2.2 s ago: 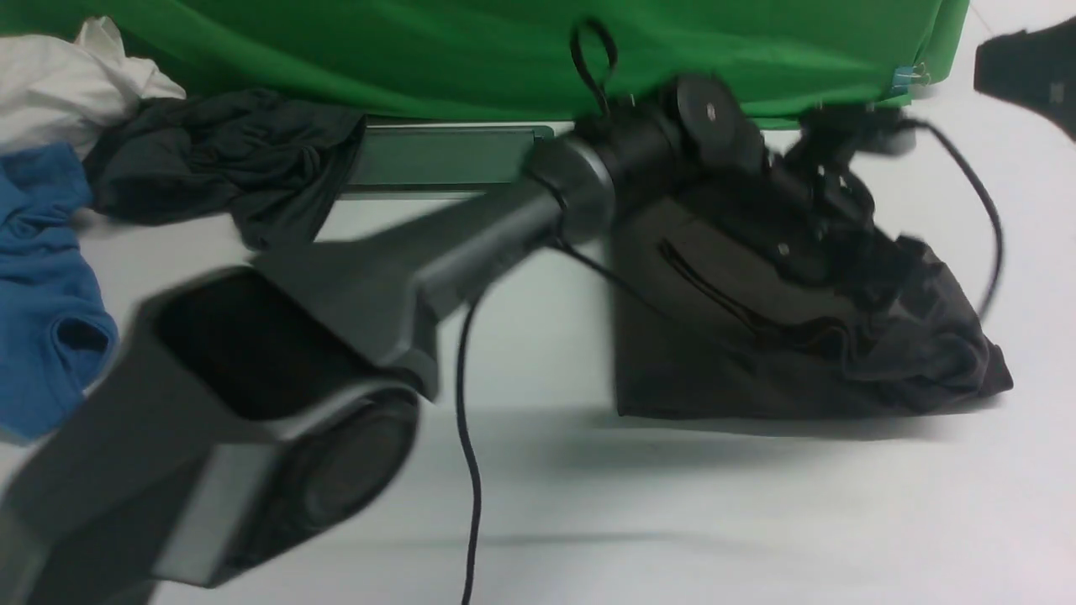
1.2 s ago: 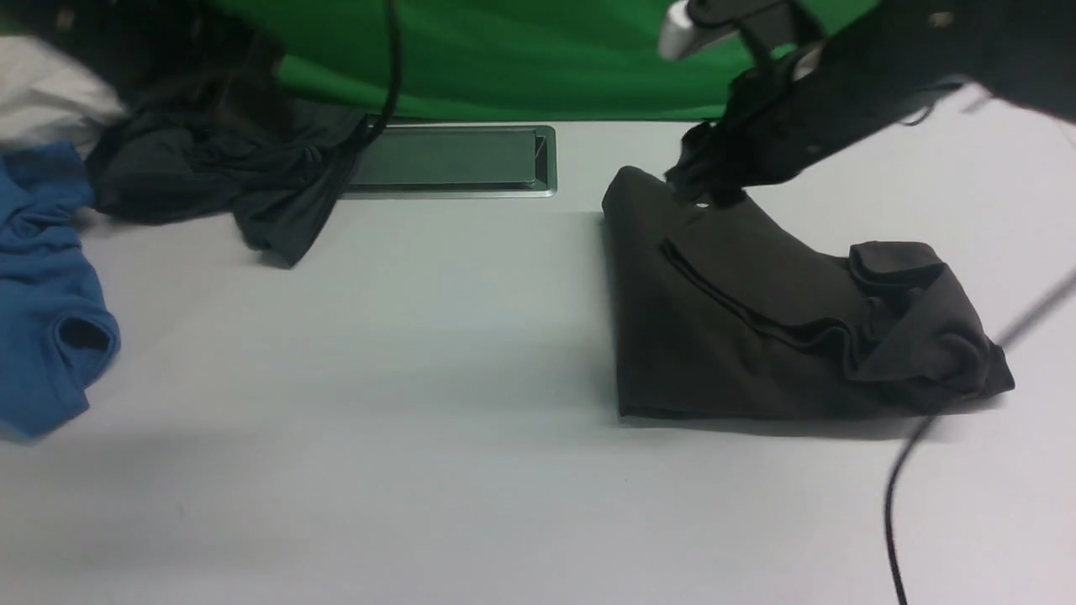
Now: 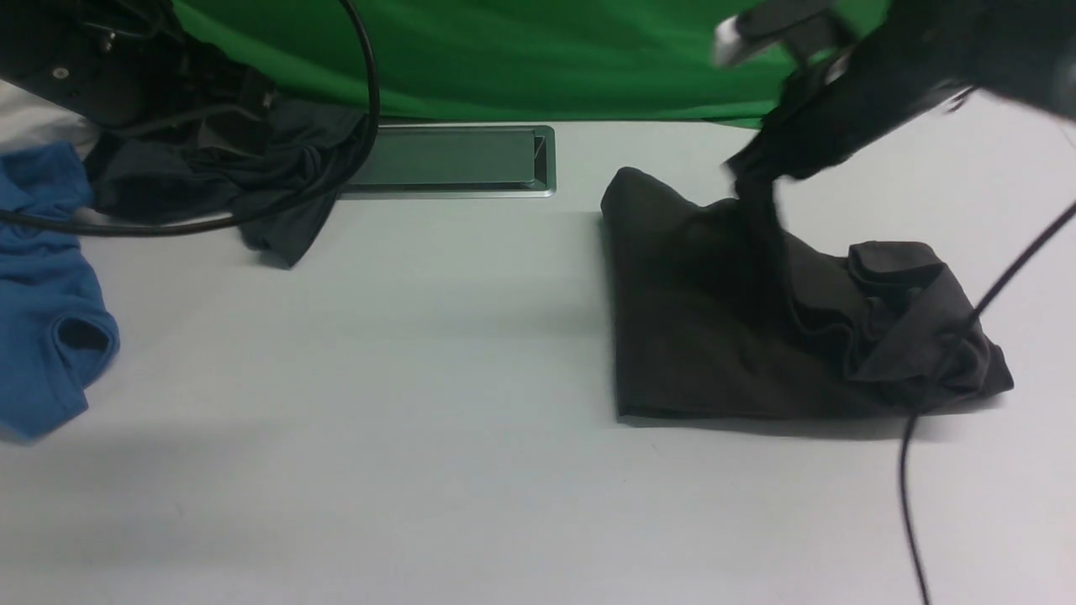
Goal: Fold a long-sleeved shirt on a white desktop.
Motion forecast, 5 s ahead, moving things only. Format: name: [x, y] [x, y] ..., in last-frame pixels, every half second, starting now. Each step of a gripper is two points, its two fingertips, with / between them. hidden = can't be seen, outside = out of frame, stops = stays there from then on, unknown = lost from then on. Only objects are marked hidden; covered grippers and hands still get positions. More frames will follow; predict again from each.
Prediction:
dark gray long-sleeved shirt: [783, 316] [797, 277] [809, 287] [820, 297] [828, 301] [835, 305] [791, 313] [592, 334] stops
robot's left gripper: [252, 137]/[259, 139] [252, 134]/[260, 135] [267, 126]/[277, 127] [267, 126]/[278, 127] [265, 131]/[277, 132] [265, 130]/[279, 132] [264, 133]/[278, 136] [267, 129]/[281, 132] [363, 104]/[376, 104] [361, 372]/[377, 380] outside
robot's right gripper: [764, 166]/[767, 164] [957, 83]/[961, 81] [944, 123]/[971, 108] [941, 82]/[959, 79] [1057, 319]/[1061, 320] [849, 267]/[852, 267] [643, 323]/[646, 322] [482, 255]/[487, 254] outside [1063, 326]/outside outside

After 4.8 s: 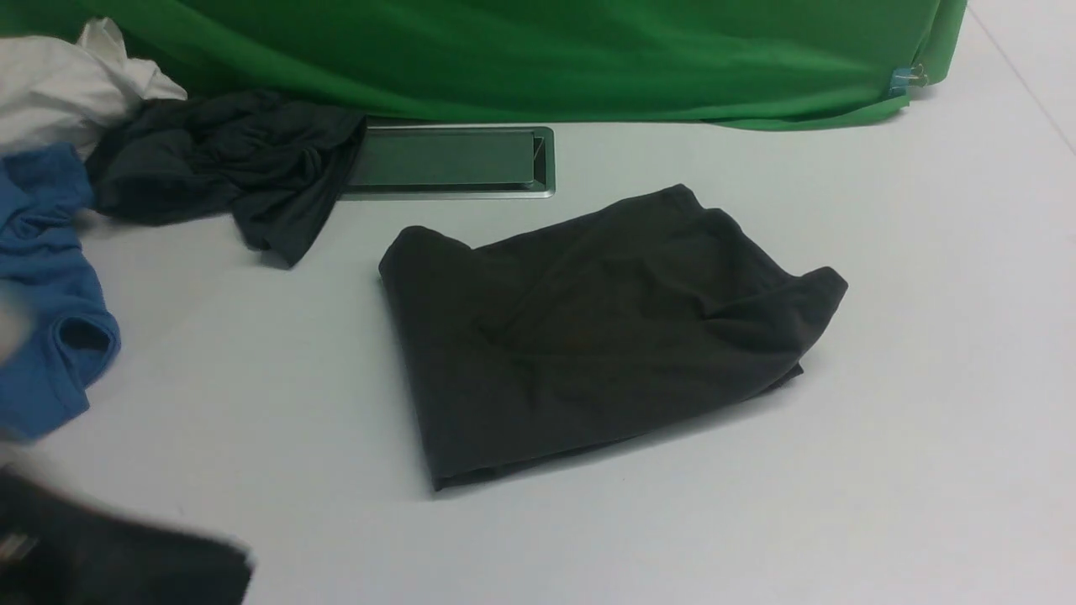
robot's left gripper: [225, 562]/[241, 577] [67, 504]/[84, 521] [52, 476]/[69, 493] [114, 346]/[136, 359] [65, 502]/[90, 505] [49, 515]/[78, 517] [47, 515]/[77, 517] [29, 515]/[62, 515] [18, 515]/[54, 515] stops

